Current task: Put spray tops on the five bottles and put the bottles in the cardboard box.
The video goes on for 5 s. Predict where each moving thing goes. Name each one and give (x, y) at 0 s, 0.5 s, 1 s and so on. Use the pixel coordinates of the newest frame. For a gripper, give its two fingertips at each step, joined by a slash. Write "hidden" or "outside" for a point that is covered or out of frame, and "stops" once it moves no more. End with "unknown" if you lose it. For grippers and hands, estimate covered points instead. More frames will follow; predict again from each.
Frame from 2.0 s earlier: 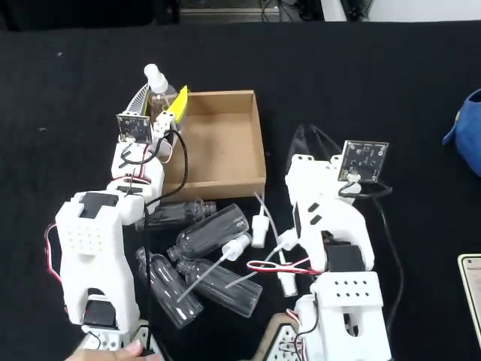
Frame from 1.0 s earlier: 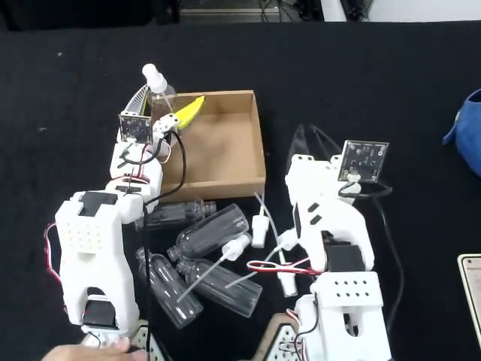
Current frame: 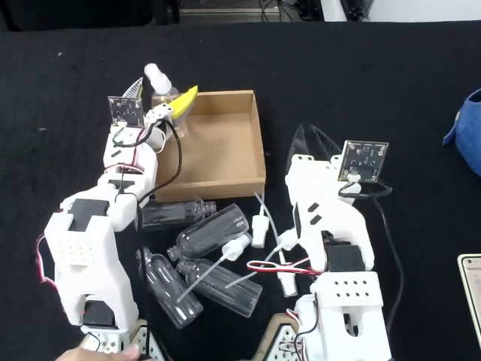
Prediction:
left gripper: (143, 77)/(198, 86) (144, 79)/(200, 88) (142, 84)/(199, 94) (140, 94)/(200, 107) (109, 122)/(173, 127) (71, 153)/(138, 147) (66, 185)/(130, 182) (65, 211)/(129, 206) (116, 203)/(147, 236) (133, 199)/(154, 239) (86, 197)/(132, 220)

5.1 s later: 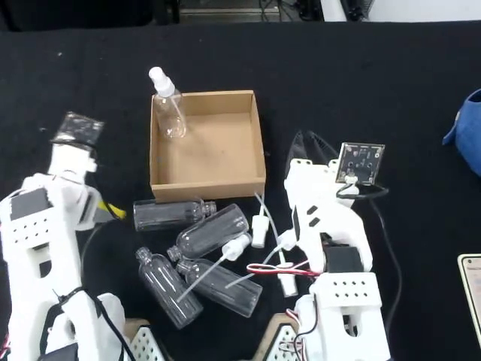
left gripper: (74, 197)/(126, 215) (70, 204)/(126, 216) (67, 211)/(125, 216) (72, 210)/(131, 215) (75, 211)/(133, 217) (77, 212)/(134, 219) (66, 215)/(123, 219) (37, 221)/(91, 214) (7, 226)/(59, 210) (1, 227)/(53, 208) (1, 227)/(53, 208)
right gripper: (299, 131)/(310, 131) (299, 131)/(310, 131) (299, 131)/(310, 131) (299, 131)/(310, 131) (299, 133)/(309, 133) (301, 131)/(311, 130) (280, 154)/(293, 150) (222, 218)/(242, 204) (164, 282)/(191, 258) (156, 298)/(183, 275) (156, 297)/(181, 278)

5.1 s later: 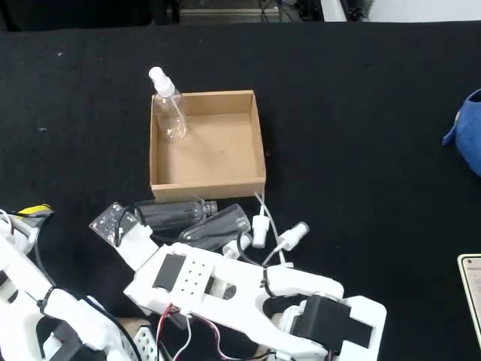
clear plastic bottle: (171, 289) (164, 280) (171, 276) (216, 264) (282, 242) (347, 221) (381, 214) (390, 217) (389, 218) (383, 217) (380, 206)
white spray top with straight tube: (224, 261) (229, 264) (233, 266) stops
left gripper: (1, 227)/(53, 208) (1, 227)/(53, 208) (4, 223)/(57, 205) (12, 217)/(67, 203) (23, 214)/(79, 203) (33, 210)/(91, 202) (38, 208)/(97, 202) (38, 208)/(97, 202) (38, 208)/(97, 202) (38, 208)/(97, 202) (42, 213)/(101, 214)
right gripper: (156, 296)/(180, 278) (149, 286)/(170, 265) (152, 283)/(170, 259) (197, 268)/(216, 247) (264, 242)/(288, 228) (331, 216)/(359, 209) (365, 208)/(395, 203) (374, 213)/(403, 205) (374, 217)/(402, 209) (368, 217)/(397, 209) (365, 201)/(395, 198)

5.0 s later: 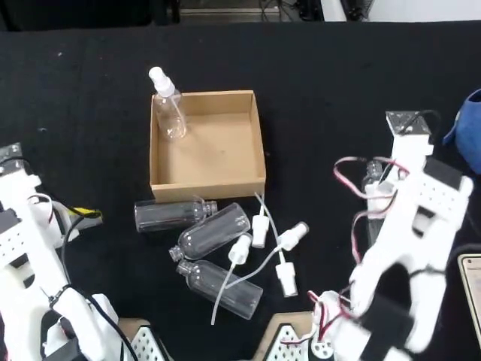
clear plastic bottle: (380, 206) (395, 191) (428, 207) (431, 214) (435, 213) (438, 204) (440, 195) (393, 165) (262, 135) (99, 191) (107, 213)
white spray top with straight tube: (234, 266) (234, 266) (234, 266) (234, 266) (233, 266) (228, 263) (224, 261) stops
white spray top with curved tube: (279, 249) (279, 249) (279, 249) (279, 249) (279, 248) (277, 244) (276, 241) stops
left gripper: (42, 213)/(101, 214) (89, 224)/(139, 253) (237, 242)/(253, 284) (287, 224)/(304, 261) (292, 220)/(305, 249) (288, 213)/(298, 234) (284, 207)/(290, 219) (202, 174)/(209, 180) (53, 150)/(62, 153) outside (0, 227)/(5, 226)
right gripper: (365, 201)/(395, 198) (381, 183)/(412, 187) (416, 195)/(444, 206) (419, 203)/(447, 215) (423, 201)/(451, 213) (425, 192)/(454, 204) (428, 183)/(457, 194) (380, 153)/(411, 159) (242, 126)/(277, 117) (83, 193)/(112, 181) (92, 217)/(119, 206)

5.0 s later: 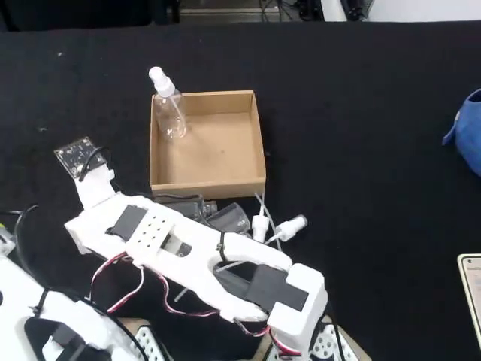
clear plastic bottle: (107, 213) (109, 214) (109, 214) (103, 216) (74, 230) (44, 243) (26, 253) (29, 257) (34, 260) stops
left gripper: (0, 227)/(5, 226) (10, 222)/(42, 217) (42, 199)/(84, 197) (72, 189)/(113, 194) (55, 207)/(88, 219) (37, 225)/(62, 245) (29, 240)/(50, 266) (35, 242)/(57, 267) (44, 235)/(64, 255) (49, 241)/(70, 260) (47, 240)/(67, 258)
right gripper: (92, 217)/(119, 206) (97, 221)/(137, 205) (166, 225)/(204, 206) (271, 223)/(302, 213) (273, 228)/(304, 217) (275, 232)/(306, 222) (277, 235)/(307, 224) stops

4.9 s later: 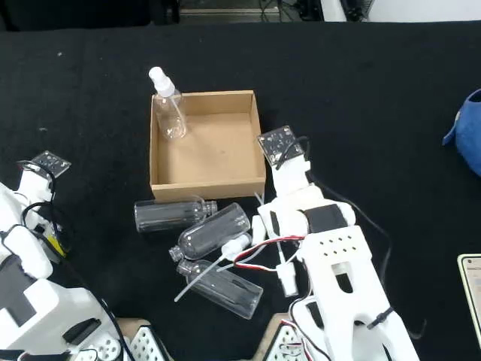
clear plastic bottle: (36, 262) (41, 265) (50, 271) (56, 271) (53, 273) (52, 273) (55, 269) (82, 229) (106, 209) (108, 212) (110, 214)
white spray top with curved tube: (275, 239) (275, 239) (275, 239) (275, 239) (275, 239) (278, 236) (325, 217) (372, 186) (385, 206) stops
left gripper: (47, 240)/(66, 258) (48, 242)/(70, 259) (57, 239)/(86, 250) (63, 238)/(92, 250) (59, 240)/(87, 252) (58, 240)/(86, 253) (60, 237)/(89, 250) (76, 207)/(107, 209) (90, 192)/(122, 181) (92, 195)/(124, 184) (90, 196)/(125, 184)
right gripper: (276, 236)/(306, 226) (283, 237)/(309, 220) (292, 244)/(304, 215) (292, 245)/(291, 215) (293, 240)/(287, 222) (294, 240)/(293, 225) (339, 230)/(345, 216) (372, 208)/(387, 204) (379, 222)/(395, 223) (398, 220)/(402, 207) (414, 218)/(407, 197)

